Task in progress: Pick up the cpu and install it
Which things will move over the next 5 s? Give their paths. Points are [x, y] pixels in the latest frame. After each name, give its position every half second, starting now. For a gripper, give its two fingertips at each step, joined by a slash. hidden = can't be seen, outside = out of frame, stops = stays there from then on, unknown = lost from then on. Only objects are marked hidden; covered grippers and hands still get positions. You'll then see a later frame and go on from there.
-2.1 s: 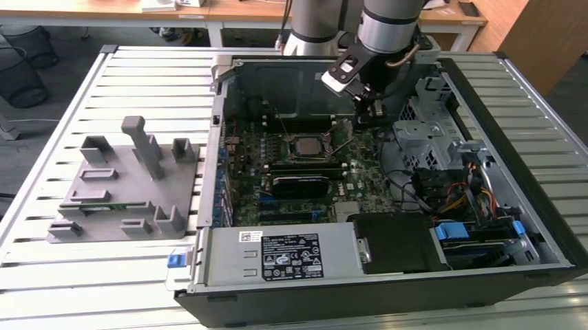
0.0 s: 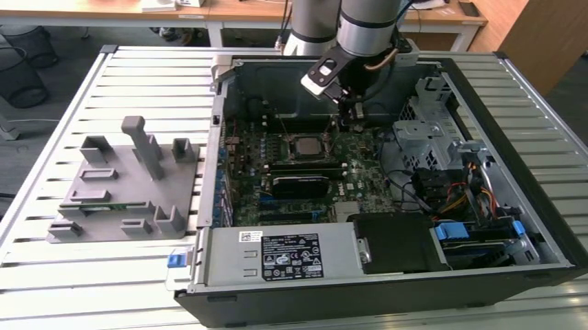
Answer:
metal CPU socket lever: [334, 140] [334, 140] [334, 140] [333, 140] [333, 139] [330, 140] [326, 141] [323, 141] [320, 142] [318, 144] [316, 145]
gripper: [342, 134]/[342, 133] [341, 134]/[341, 133] [341, 134]/[341, 133] [340, 134]/[340, 133] [338, 134]/[338, 134] [334, 134]/[334, 134] [327, 135]/[327, 135] [317, 137]/[317, 137] [310, 138]/[310, 138] [306, 138]/[306, 138] [302, 140]/[302, 140]

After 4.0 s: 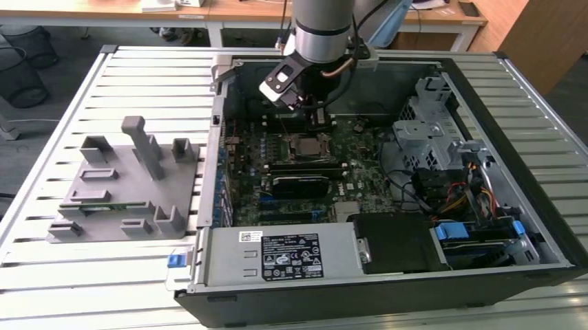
metal CPU socket lever: [320, 142] [318, 144] [316, 145] [313, 147] [311, 149] [310, 150] stops
gripper: [310, 138]/[310, 138] [306, 138]/[306, 138] [302, 140]/[302, 140] [300, 142]/[300, 142] [298, 145]/[298, 144] [297, 147]/[297, 146] stops

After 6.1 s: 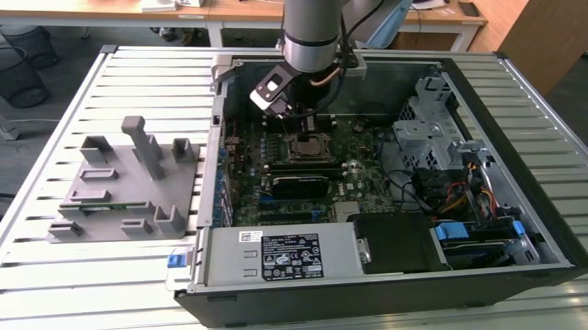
gripper: [302, 143]/[302, 143] [306, 143]/[306, 143] [309, 143]/[309, 143] [310, 143]/[310, 143] [310, 142]/[310, 142] [311, 138]/[311, 138] [311, 135]/[311, 134] [312, 132]/[312, 132] [313, 126]/[313, 126] [314, 118]/[314, 118] [314, 117]/[314, 117]

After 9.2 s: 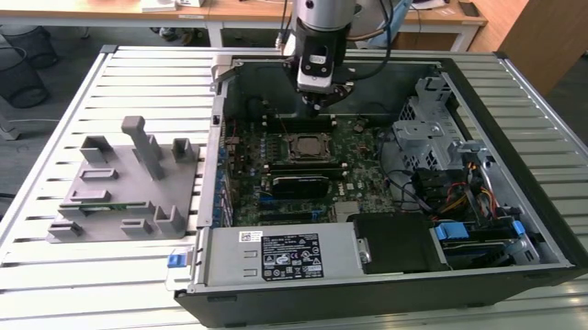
gripper: [311, 119]/[311, 119] [311, 120]/[311, 119] [311, 120]/[311, 120] [311, 120]/[310, 120] [310, 120]/[310, 120] [310, 121]/[310, 121] [310, 121]/[310, 121] [310, 121]/[309, 121] [306, 121]/[306, 121] [300, 121]/[299, 121] [295, 121]/[295, 121]

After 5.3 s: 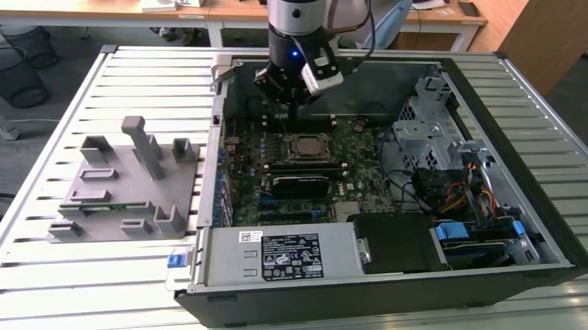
gripper: [292, 121]/[292, 121] [291, 121]/[291, 121] [285, 122]/[285, 122] [280, 123]/[280, 123] [279, 123]/[278, 123] [277, 123]/[277, 123] [275, 123]/[274, 123] [273, 122]/[273, 122] stops

